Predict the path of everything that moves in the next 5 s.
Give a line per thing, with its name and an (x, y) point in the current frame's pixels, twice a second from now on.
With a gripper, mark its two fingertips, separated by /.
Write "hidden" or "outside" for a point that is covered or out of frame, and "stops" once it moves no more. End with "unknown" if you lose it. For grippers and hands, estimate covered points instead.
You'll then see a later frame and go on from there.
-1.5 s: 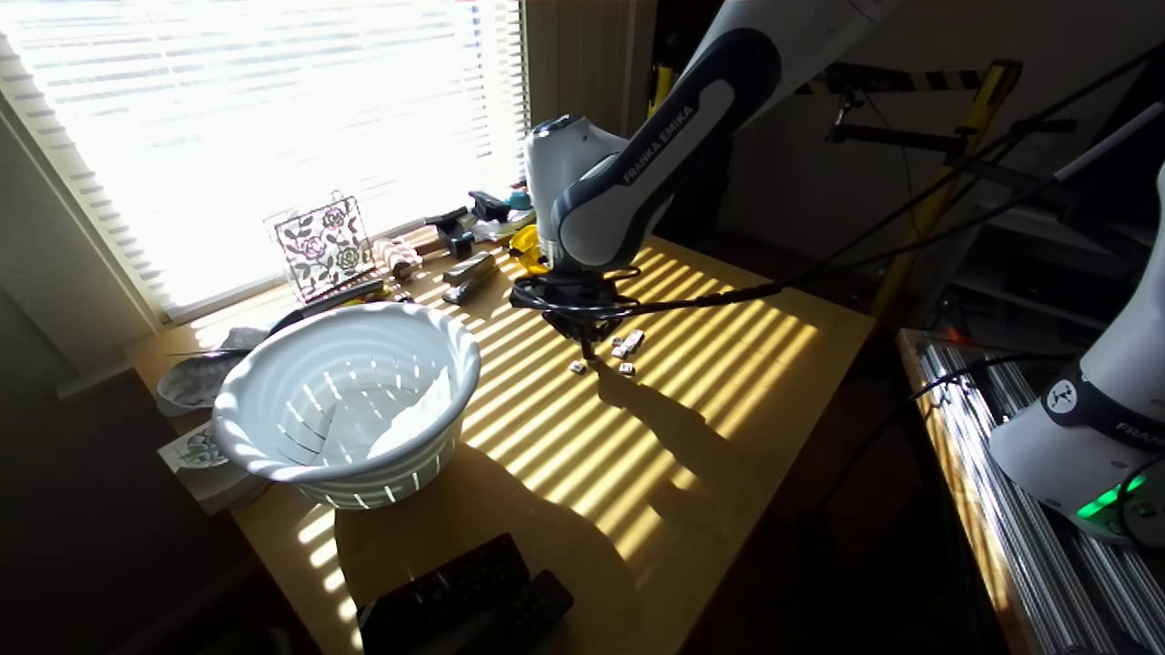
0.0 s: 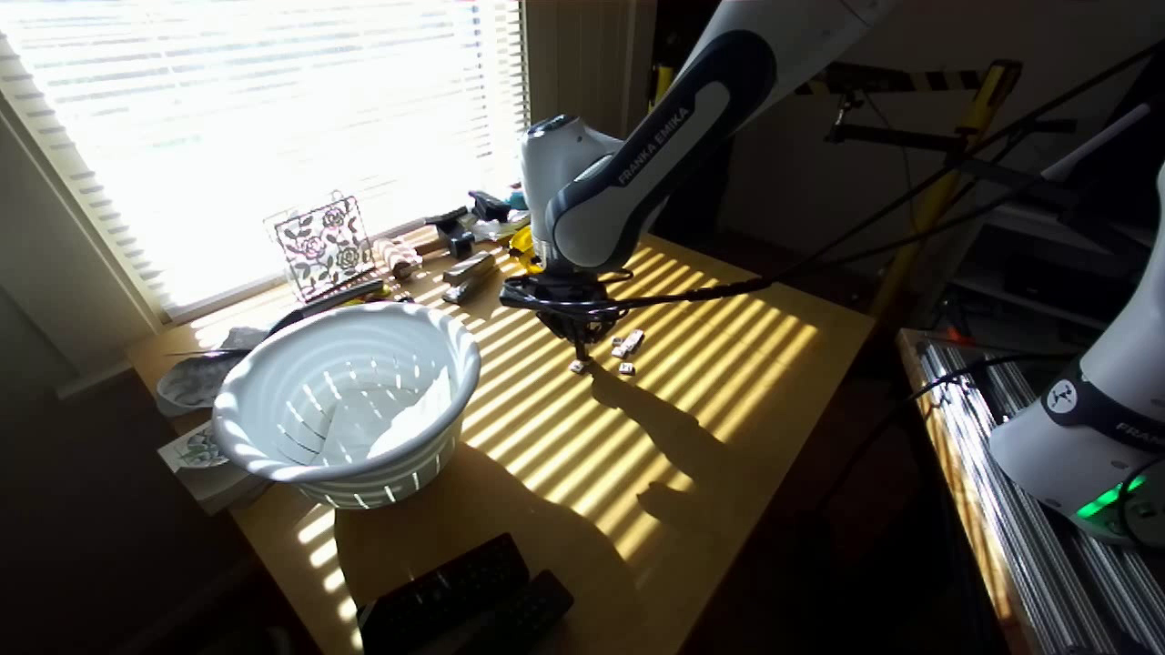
gripper: (584, 356)/(583, 356) (583, 354)/(583, 354) (579, 342)/(579, 342) (593, 337)/(593, 337) (595, 335)/(594, 335) (605, 337)/(604, 337) (616, 333)/(615, 333) stops

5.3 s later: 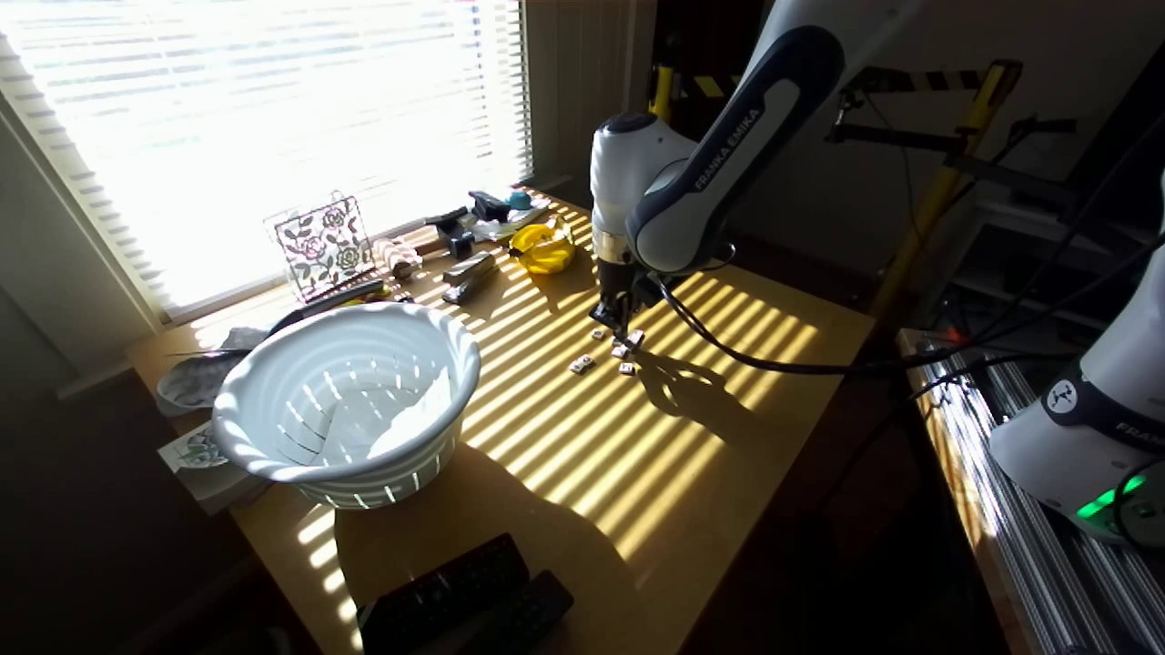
small white letter tile: (617, 340) (615, 342) (610, 346) (601, 353) stops
gripper: (620, 336)/(620, 336) (617, 338)/(616, 338) (611, 343)/(611, 343) (599, 354)/(599, 354) (601, 349)/(601, 349) (596, 345)/(596, 346) (594, 347)/(594, 347) (609, 333)/(609, 334) (616, 334)/(615, 335) (613, 345)/(612, 346) (603, 346)/(603, 346)

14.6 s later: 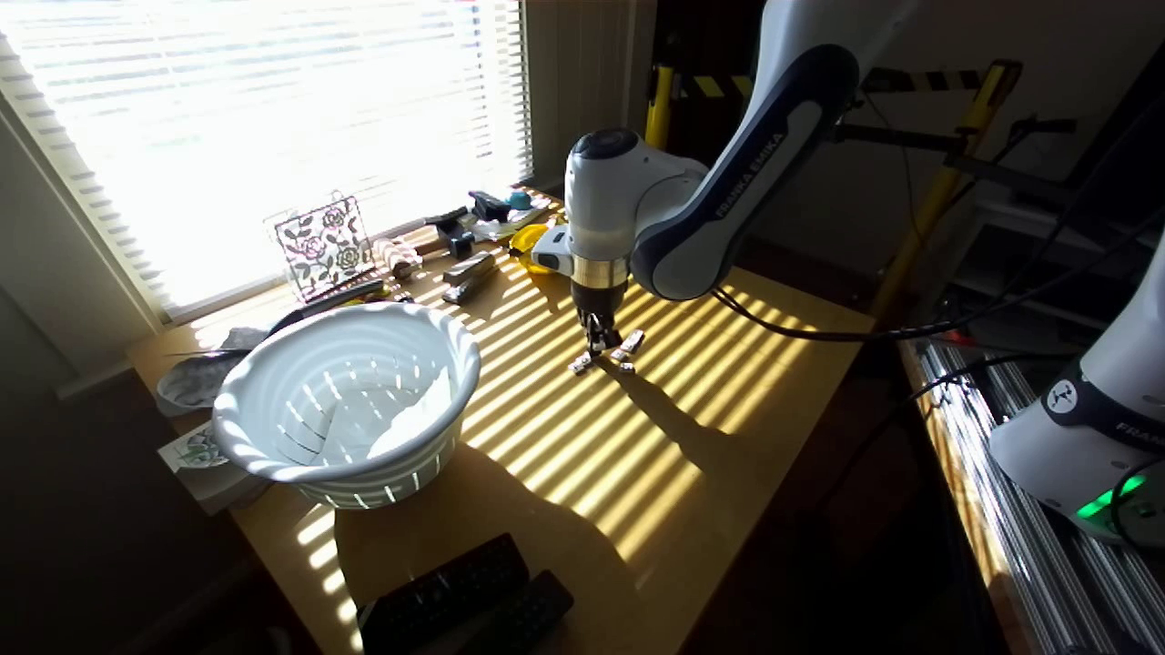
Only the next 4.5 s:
gripper: (594, 352)/(594, 353) (595, 349)/(595, 349) (593, 343)/(593, 343) (587, 336)/(587, 337) (578, 332)/(578, 332) (575, 327)/(574, 327) (574, 316)/(574, 316) (577, 296)/(576, 296) (585, 282)/(585, 283) (603, 266)/(589, 284)

